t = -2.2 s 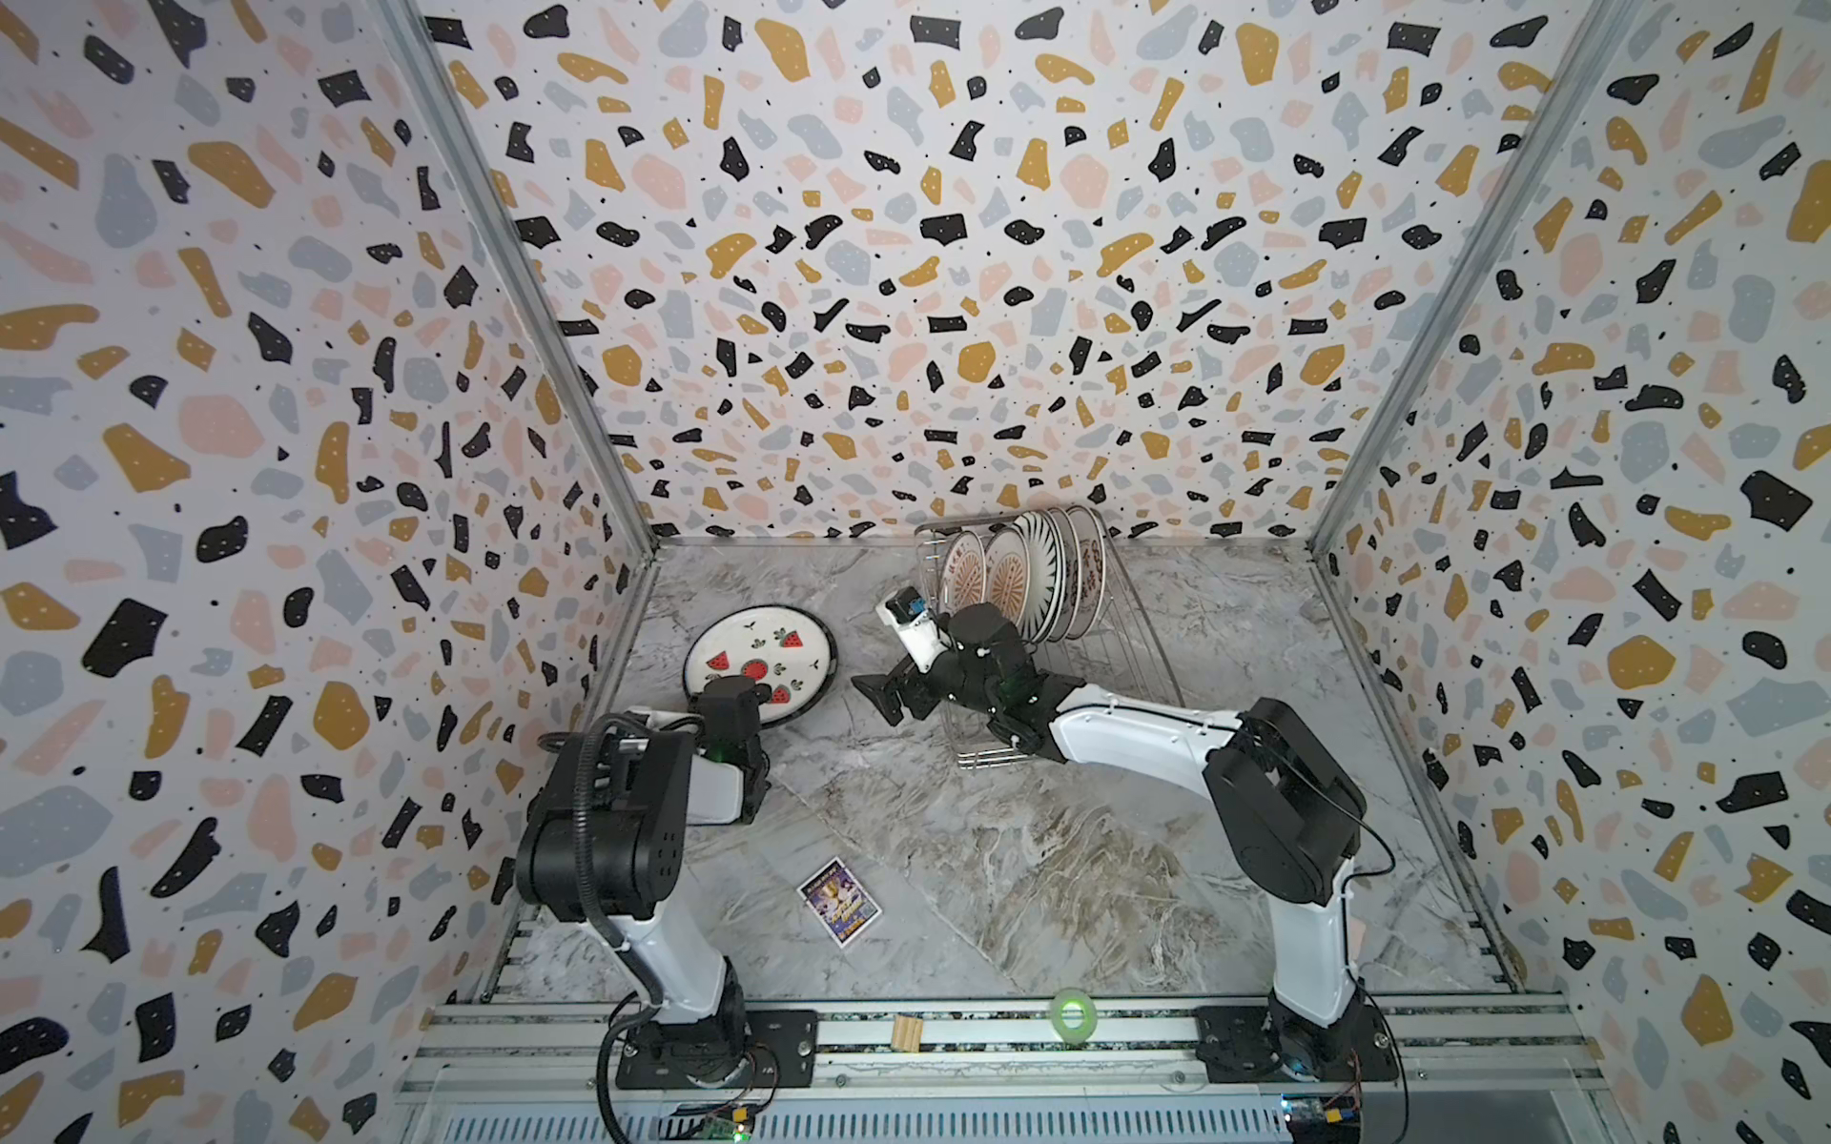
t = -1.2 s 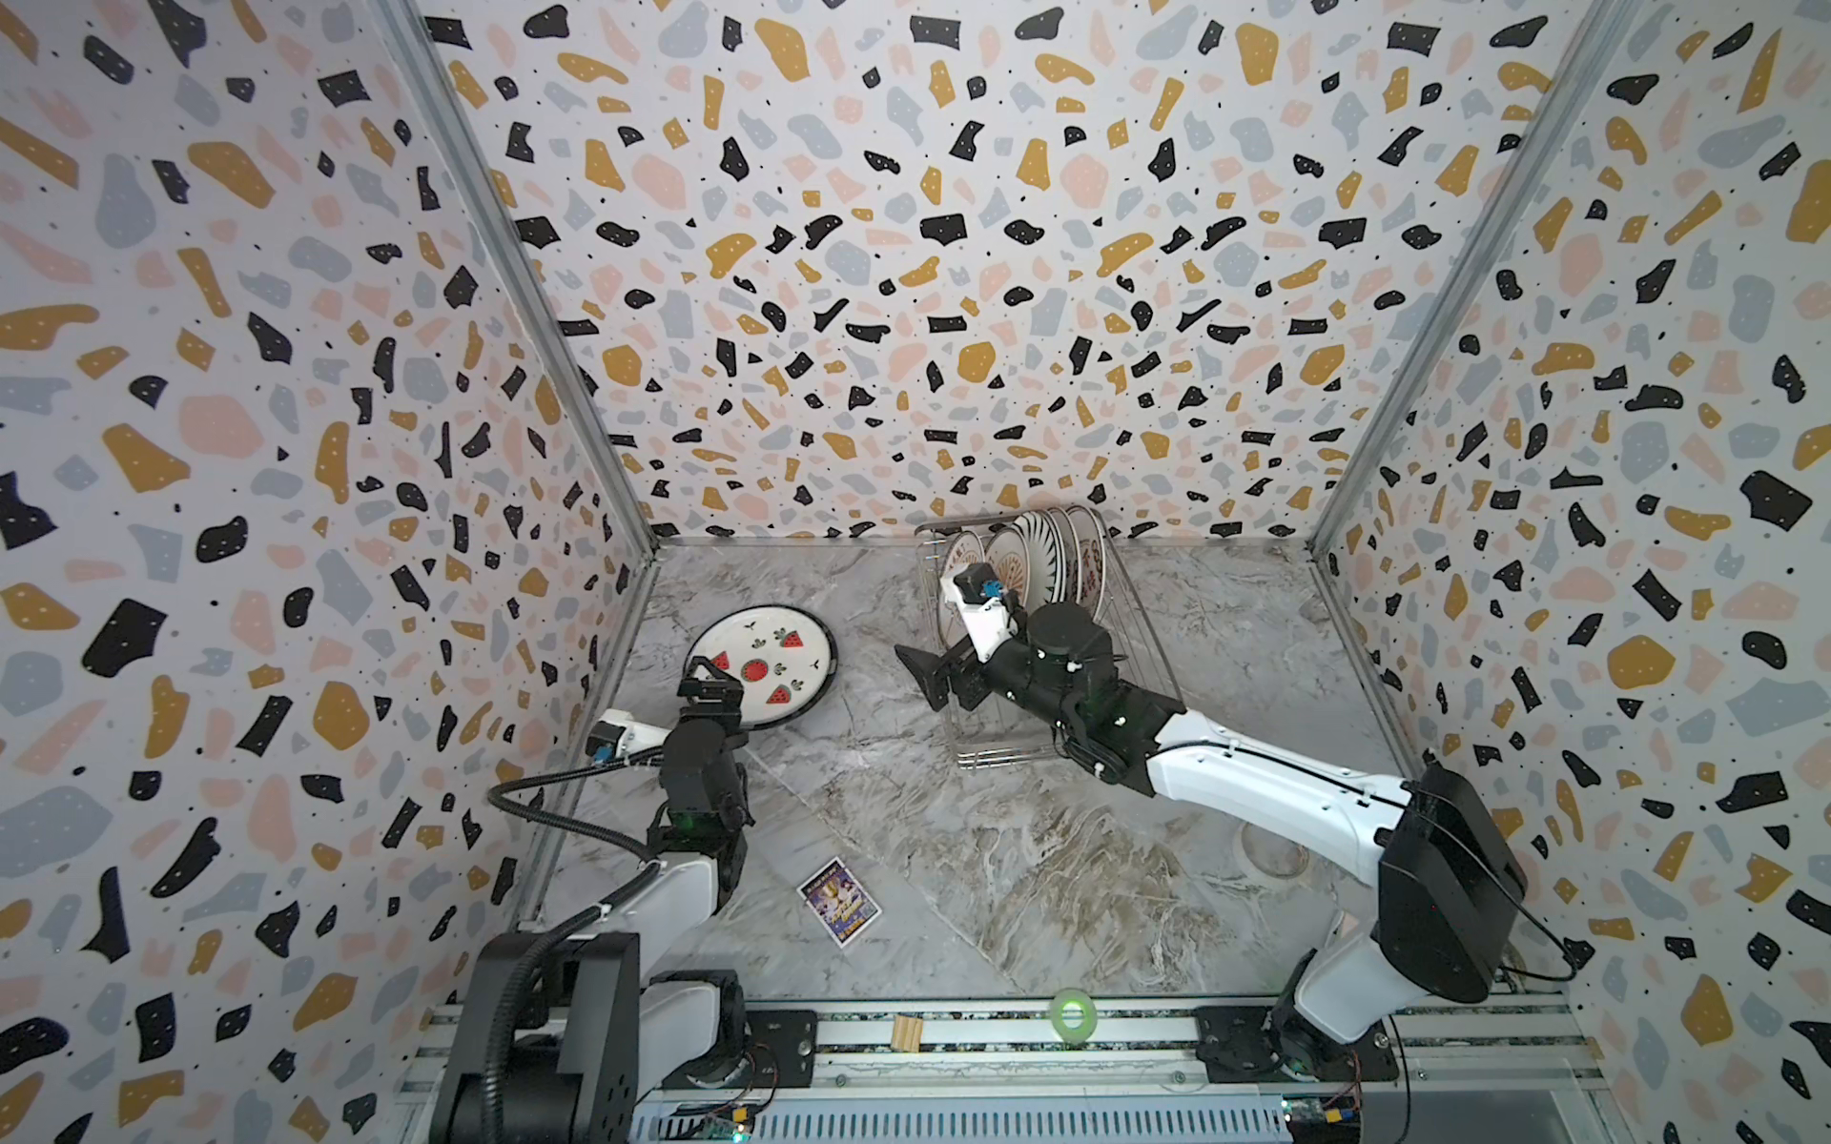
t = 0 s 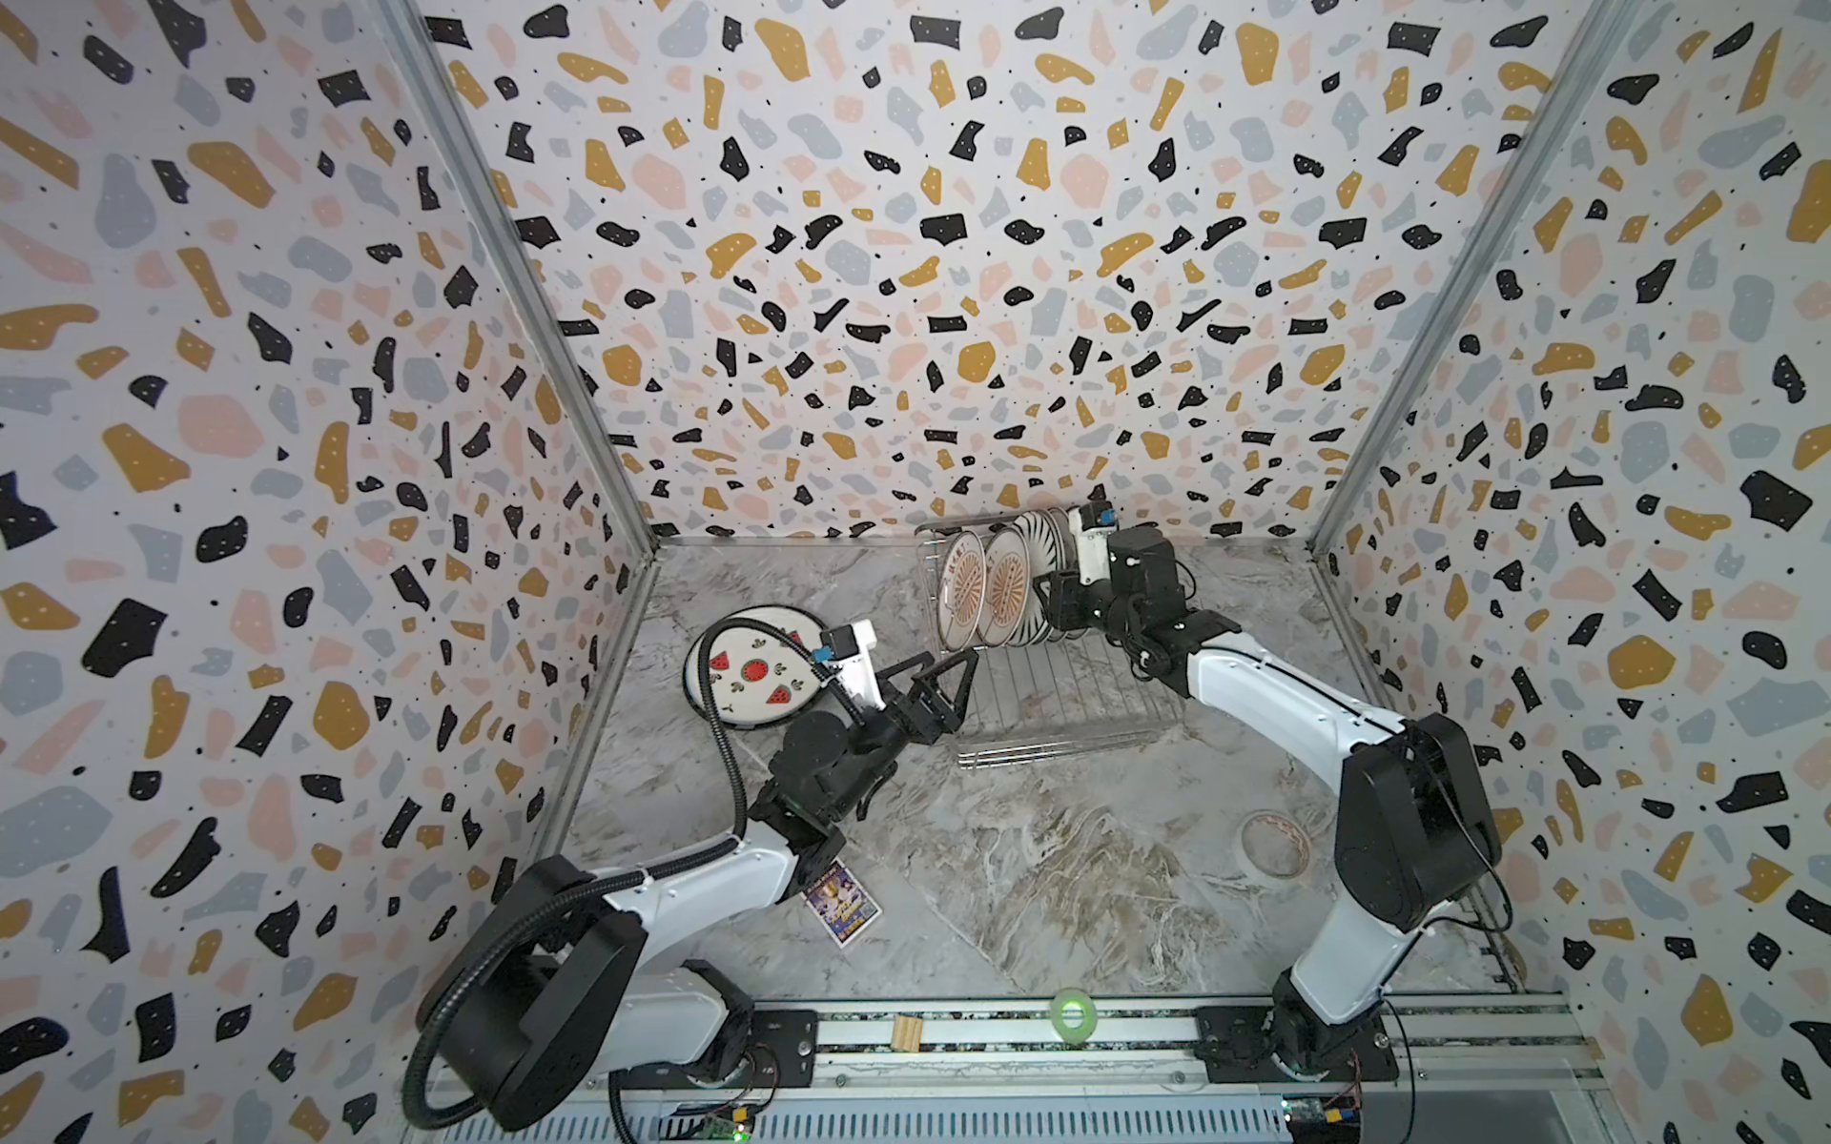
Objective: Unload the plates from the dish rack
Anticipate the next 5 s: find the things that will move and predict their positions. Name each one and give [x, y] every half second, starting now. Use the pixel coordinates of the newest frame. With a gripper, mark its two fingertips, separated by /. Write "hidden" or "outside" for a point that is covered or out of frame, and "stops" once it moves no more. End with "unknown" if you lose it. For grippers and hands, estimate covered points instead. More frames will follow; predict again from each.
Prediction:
robot's left gripper: [934, 654]/[974, 654] [931, 650]/[971, 649] [921, 648]/[965, 648] [909, 651]/[956, 649] [910, 656]/[957, 652] [910, 657]/[957, 653] [906, 657]/[953, 654] [874, 658]/[925, 652] stops

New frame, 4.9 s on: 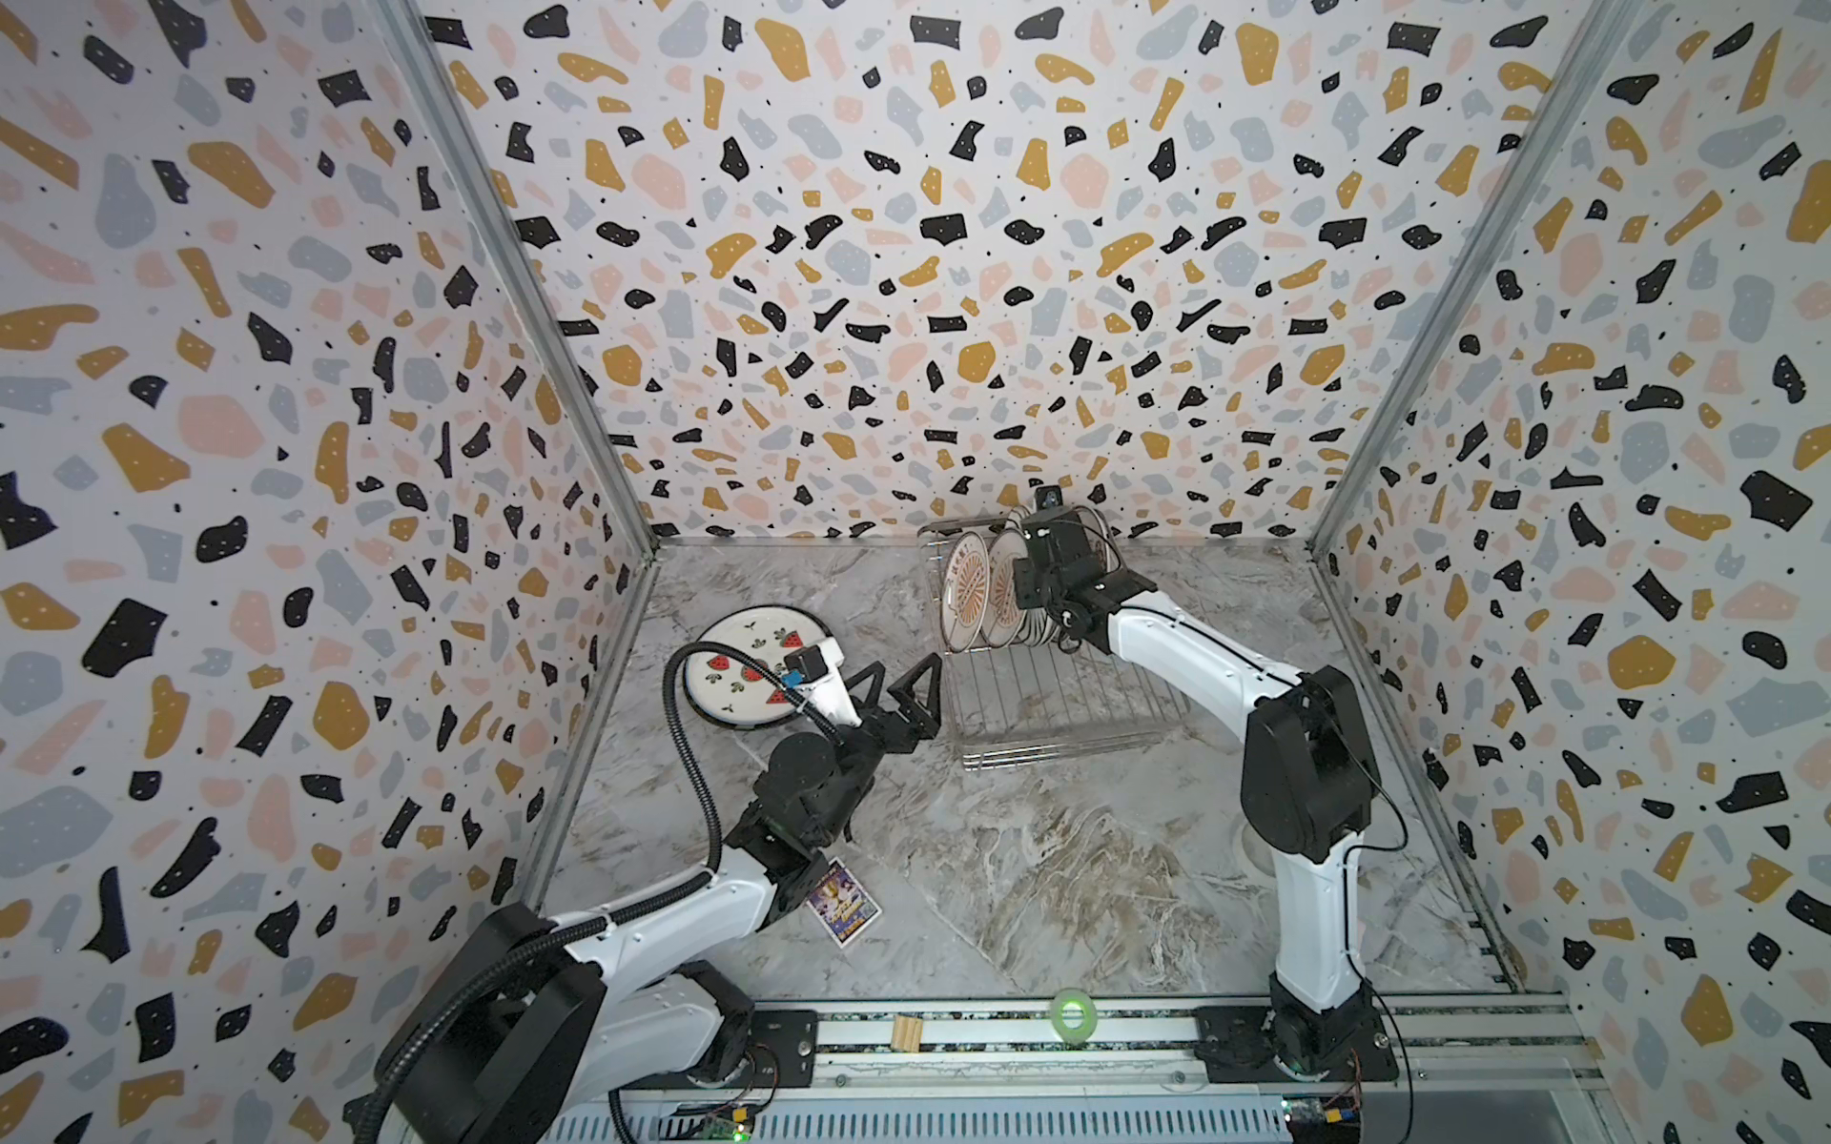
white plate with dark radial stripes: [1044, 572] [1061, 577] [1078, 582] [1090, 597] [1099, 621] [1062, 631] [1051, 637] [1038, 645] [1034, 648] [1030, 654] [1006, 652]
robot's left gripper: [885, 661]/[937, 657] [893, 656]/[943, 653] [900, 643]/[950, 639] [898, 645]/[951, 642] [921, 646]/[977, 660] [952, 652]/[996, 664] [974, 653]/[996, 660] stops
robot's right gripper: [1042, 562]/[1051, 561] [1063, 561]/[1073, 560] [1093, 563]/[1104, 562] [1133, 597]/[1144, 596] [1130, 617]/[1136, 617] [1097, 623]/[1101, 621] [1090, 627]/[1092, 624] [1079, 634]/[1080, 631] [1067, 639]/[1067, 636] stops

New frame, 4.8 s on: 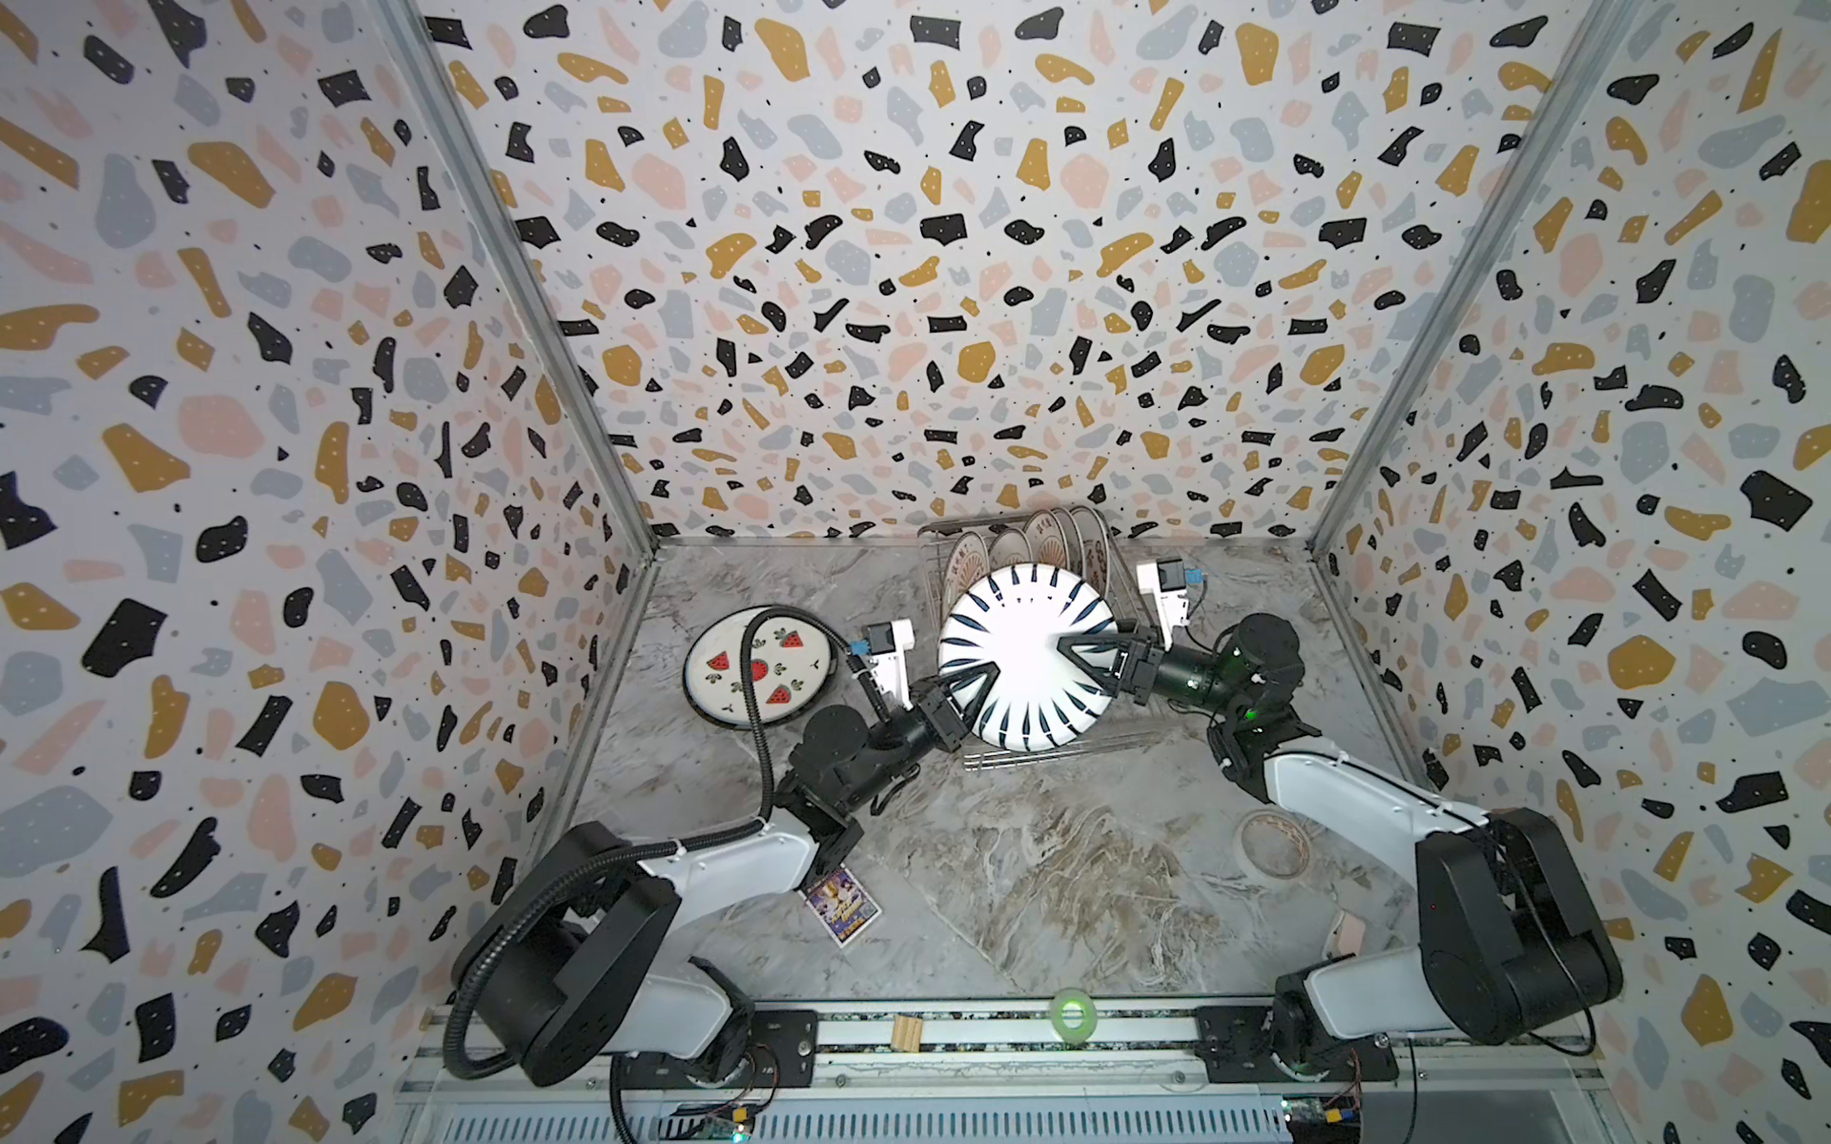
white plate with dark radial stripes: [1027, 658] [974, 642] [911, 630] [831, 629] [777, 646] [750, 664] stops
robot's left gripper: [991, 666]/[996, 666] [956, 652]/[959, 651] [883, 651]/[886, 648] [807, 658]/[809, 654] [759, 676]/[761, 671] [733, 695]/[735, 689] [731, 708]/[733, 701] [729, 694]/[731, 688] stops
robot's right gripper: [1060, 642]/[1065, 631] [1051, 643]/[1066, 623] [1028, 641]/[1065, 611] [961, 635]/[1006, 597] [884, 647]/[934, 607] [856, 658]/[907, 621] [837, 661]/[886, 623] [838, 664]/[884, 626] [840, 666]/[887, 629] [838, 668]/[885, 631] [830, 677]/[877, 636]

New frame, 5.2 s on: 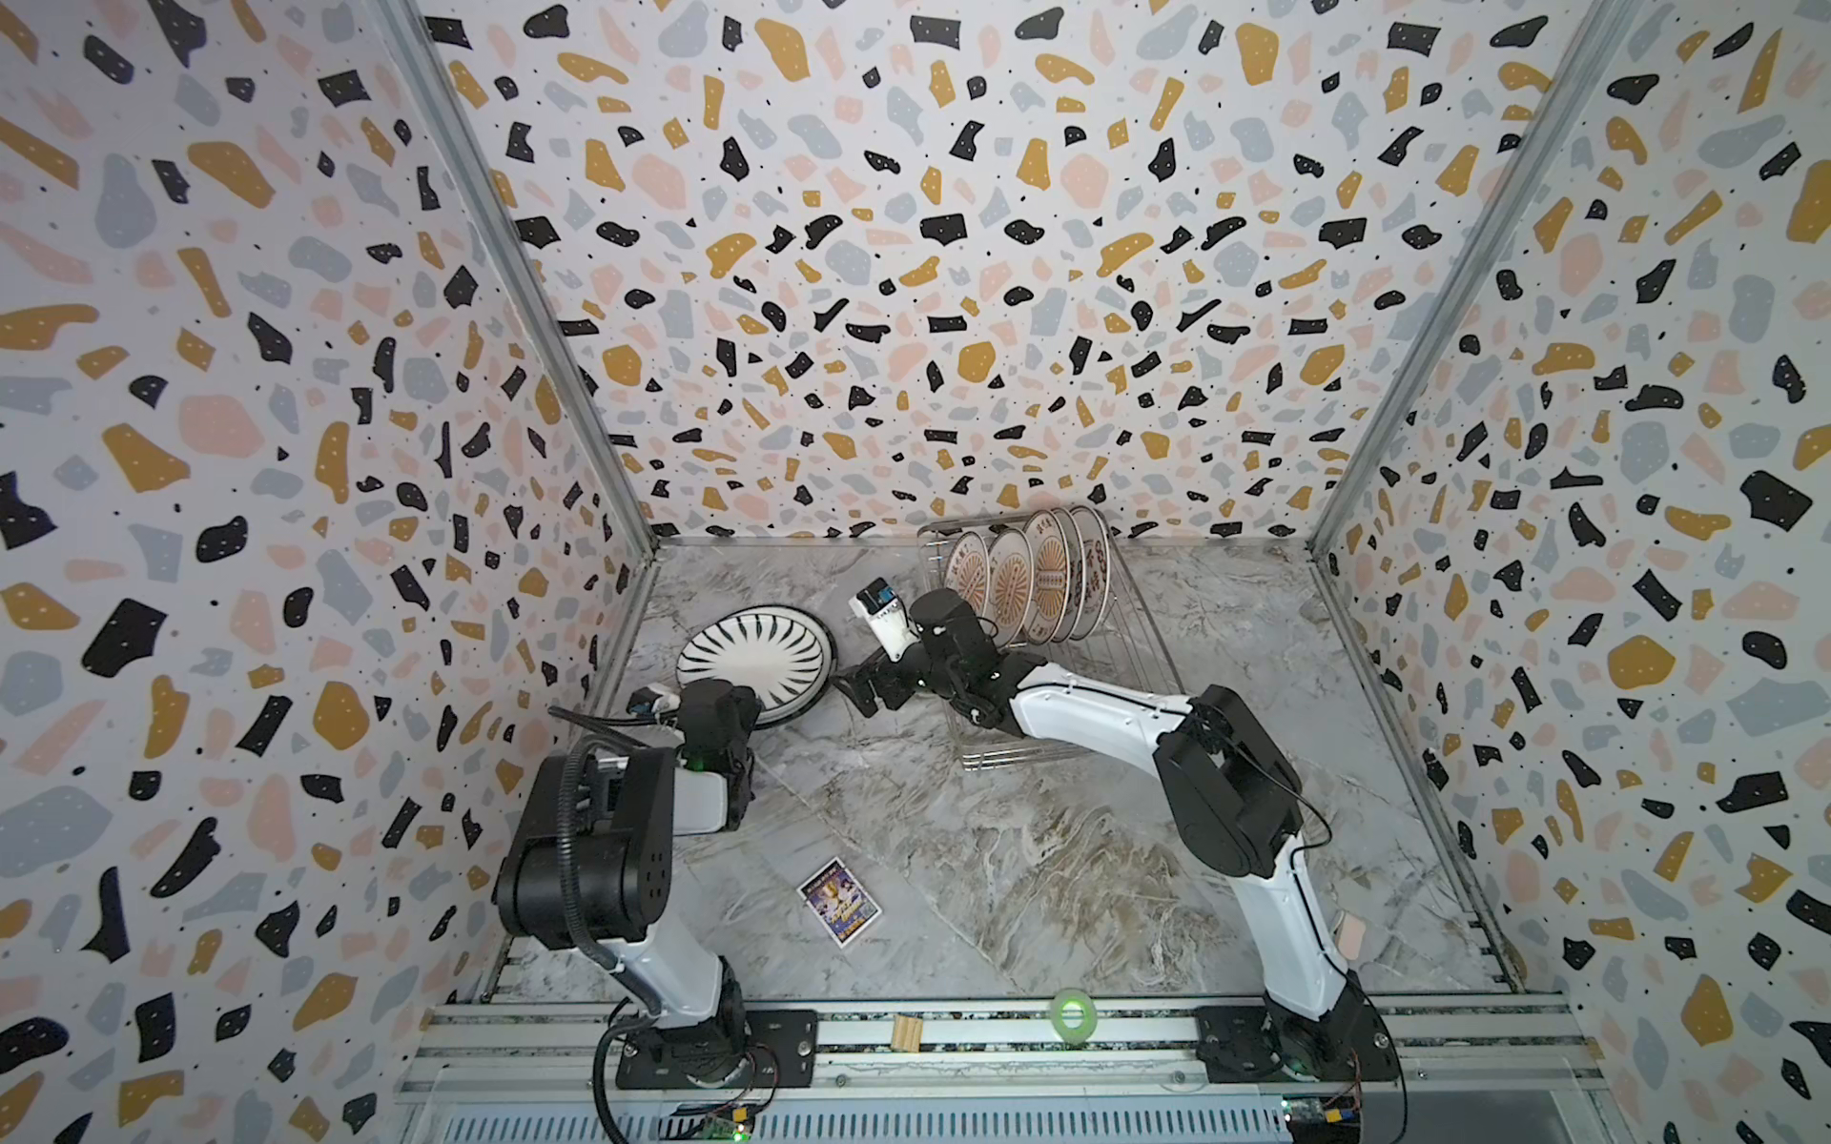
robot's left gripper: [719, 702]/[726, 683] [697, 703]/[707, 684] [684, 694]/[695, 672] [702, 689]/[734, 644] [839, 650]/[890, 641] [933, 623]/[981, 644] [956, 626]/[1008, 643] [958, 628]/[1009, 641] [959, 628]/[1009, 641] [955, 628]/[1006, 641] [904, 649]/[961, 654]
robot's right gripper: [830, 680]/[878, 638] [832, 685]/[879, 643] [833, 687]/[881, 643] [870, 653]/[930, 604] [968, 619]/[1034, 587] [1031, 595]/[1082, 581] [1031, 566]/[1062, 562] [1043, 569]/[1066, 567] stops

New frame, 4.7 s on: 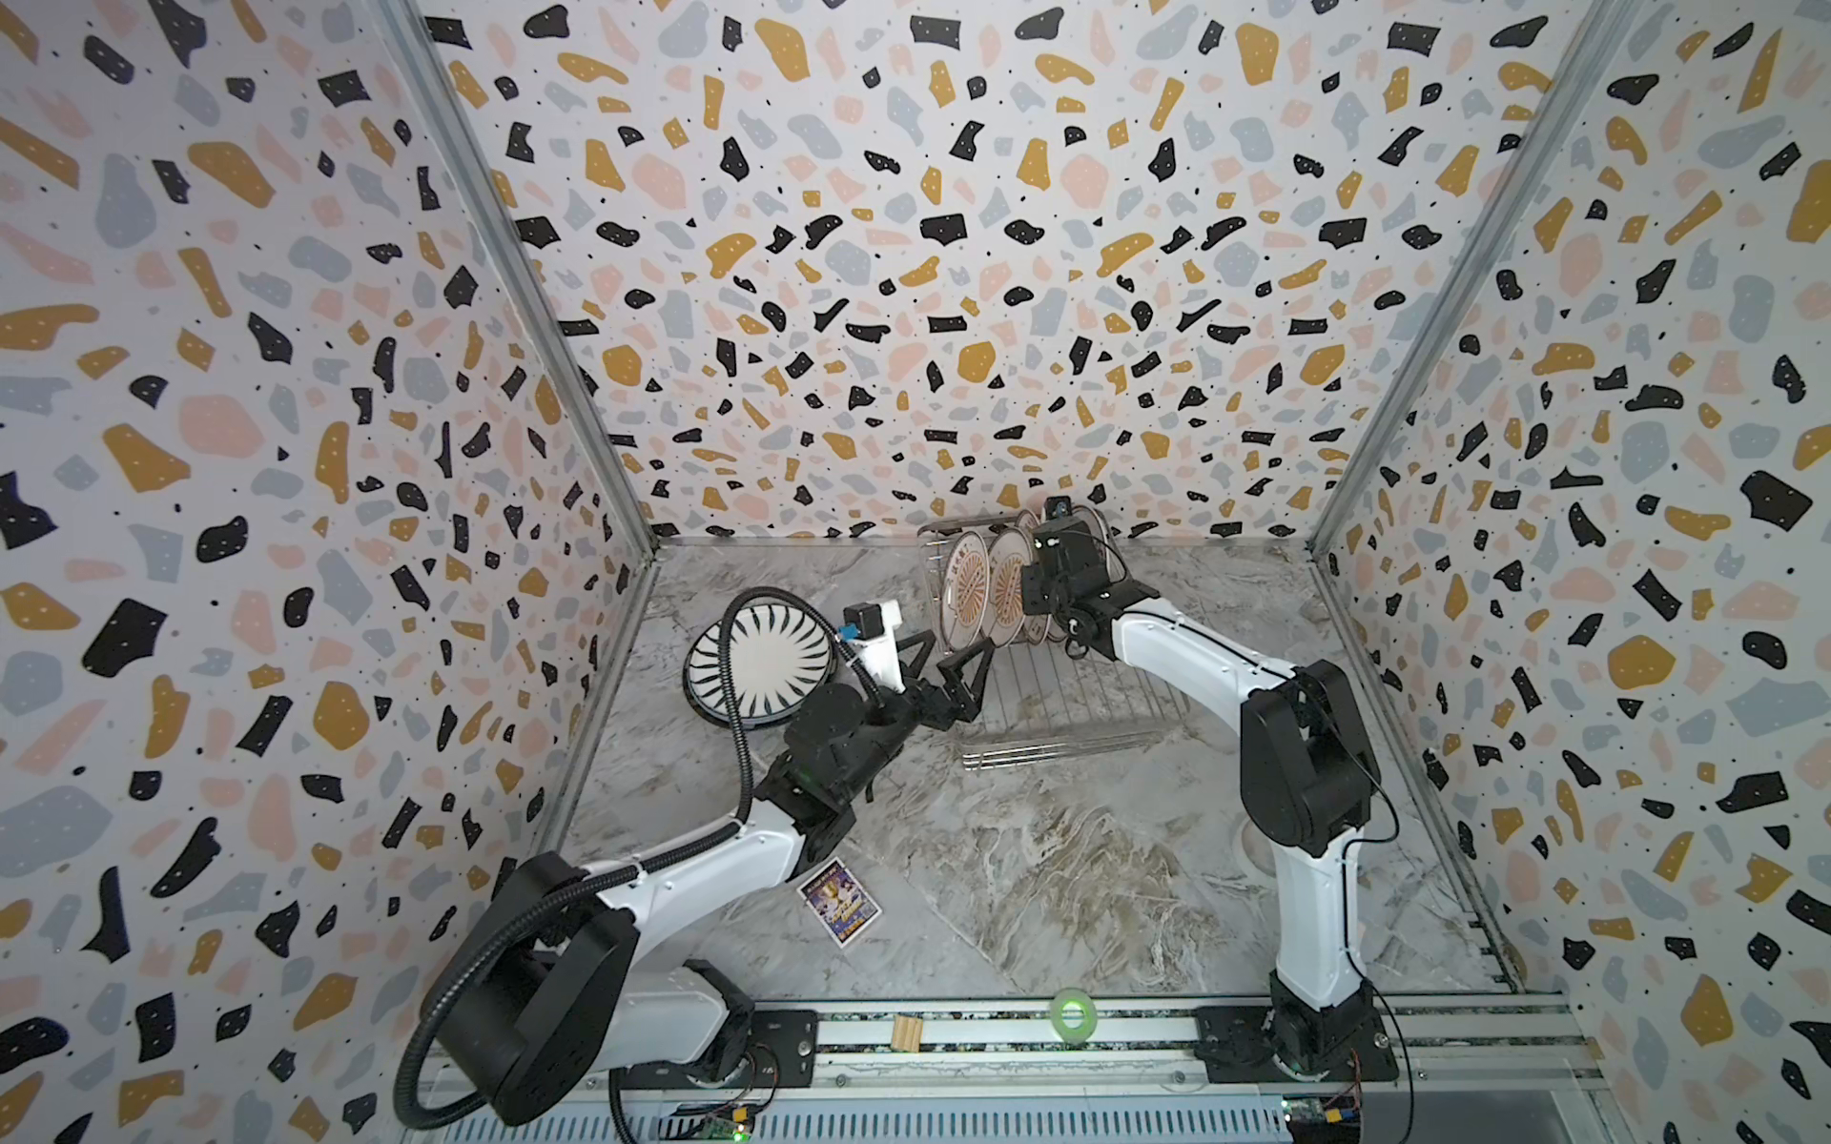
white plate with orange sunburst: [1047, 578] [1047, 578] [1047, 578] [1047, 578] [1050, 575] [1061, 586] [1072, 597] [1079, 610] [1064, 631] [1050, 652] [1041, 665]
robot's left gripper: [935, 631]/[989, 641] [900, 657]/[955, 660] [897, 655]/[950, 654] [883, 656]/[938, 650] [883, 658]/[938, 651] [882, 658]/[937, 651] [885, 650]/[944, 650] [929, 648]/[983, 664] [941, 645]/[991, 673] [944, 650]/[987, 685] [963, 665]/[983, 683]
robot's right gripper: [1042, 572]/[1058, 571] [1044, 571]/[1060, 570] [1048, 577]/[1060, 577] [1049, 577]/[1057, 576] [1061, 566]/[1070, 564] [1077, 566]/[1087, 565] [1120, 583]/[1130, 582] [1120, 613]/[1127, 611] [1106, 635]/[1110, 631] [1091, 649]/[1094, 643] [1073, 662]/[1075, 655]

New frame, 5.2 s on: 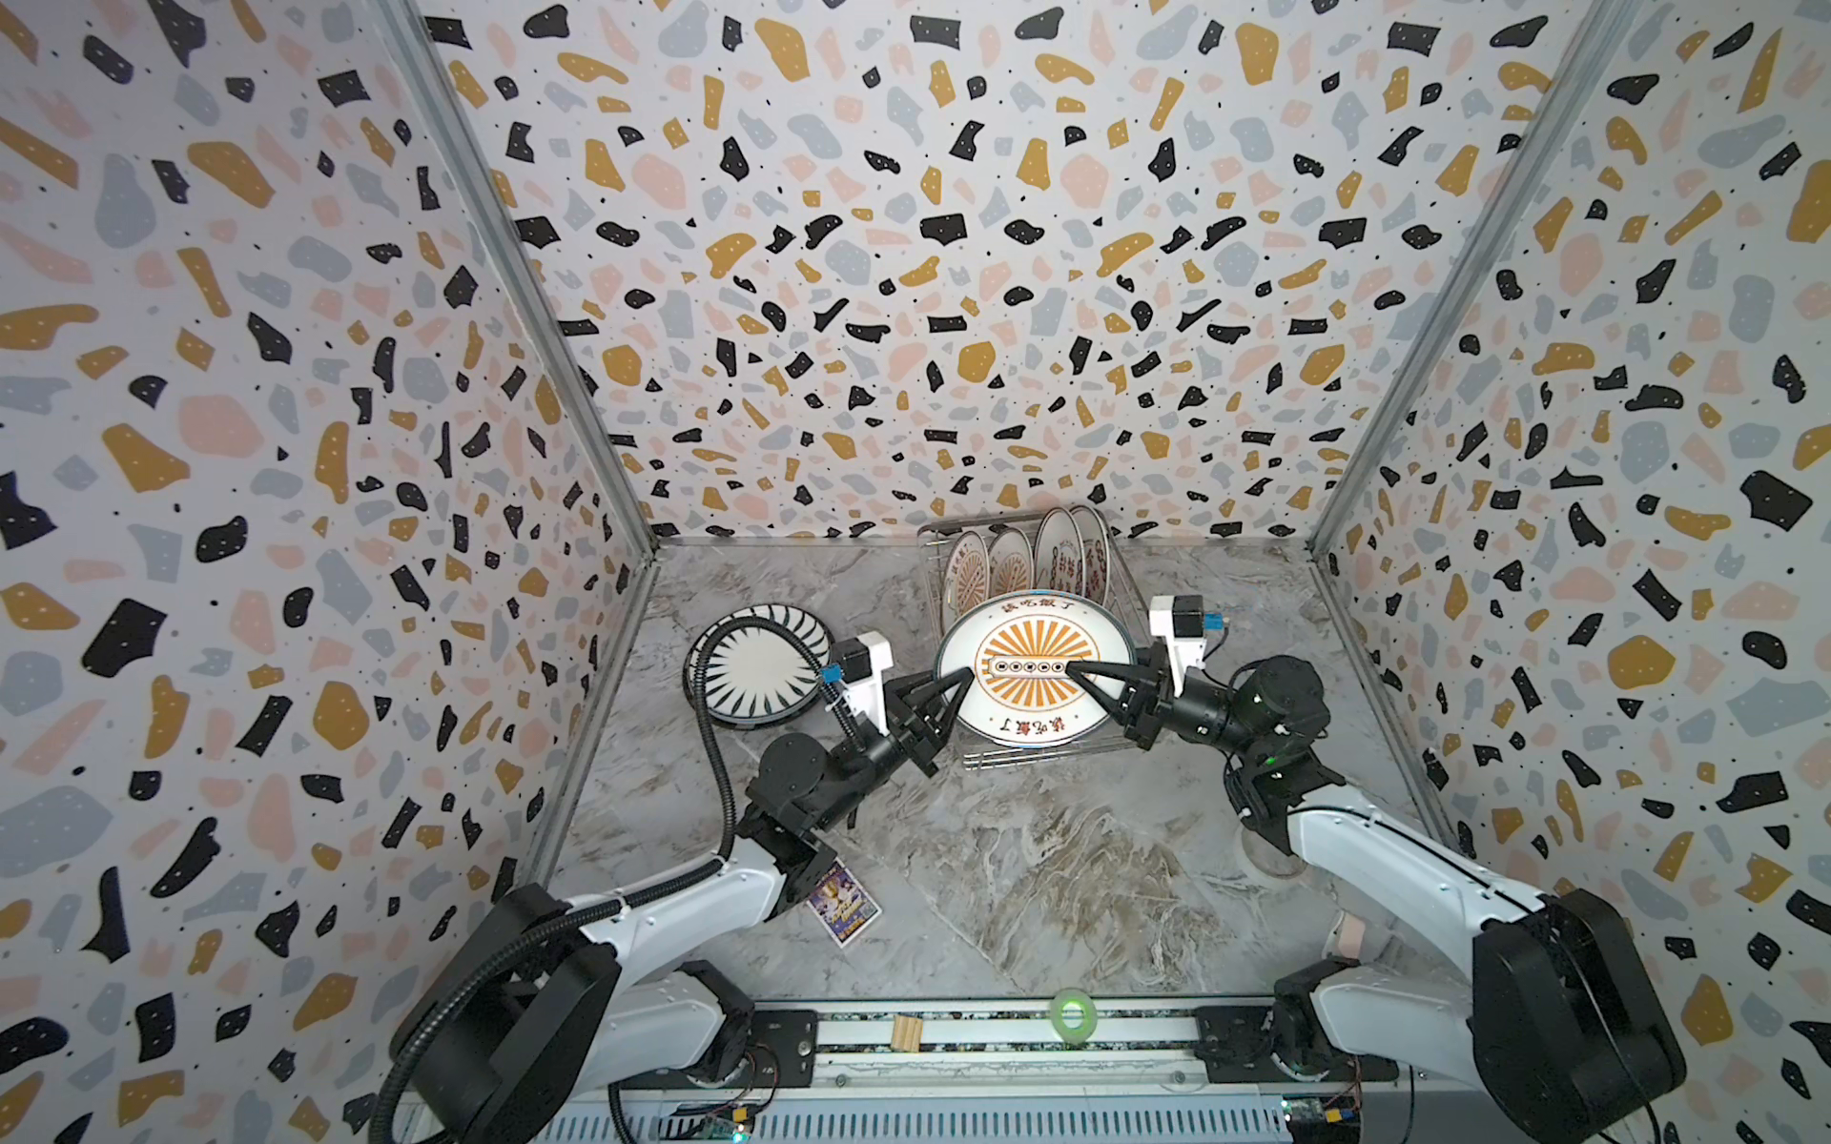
white plate with orange sunburst: [1036, 669] [1036, 666] [1003, 659] [970, 652] [878, 641] [857, 680] [841, 724] [851, 744] stops
robot's left gripper: [966, 669]/[974, 675] [968, 672]/[969, 673] [959, 671]/[961, 672] [909, 666]/[911, 667] [826, 674]/[827, 673] [799, 714]/[800, 712] [798, 757]/[800, 755] [810, 779]/[812, 777] [818, 778]/[819, 776] [820, 782]/[823, 778] [805, 800]/[812, 790]
robot's right gripper: [1067, 666]/[1070, 659] [1065, 665]/[1068, 655] [1059, 665]/[1085, 629] [1066, 647]/[1107, 618] [1021, 648]/[1069, 607] [933, 646]/[981, 596] [902, 672]/[945, 618] [907, 680]/[952, 626] [907, 688]/[951, 634] stops

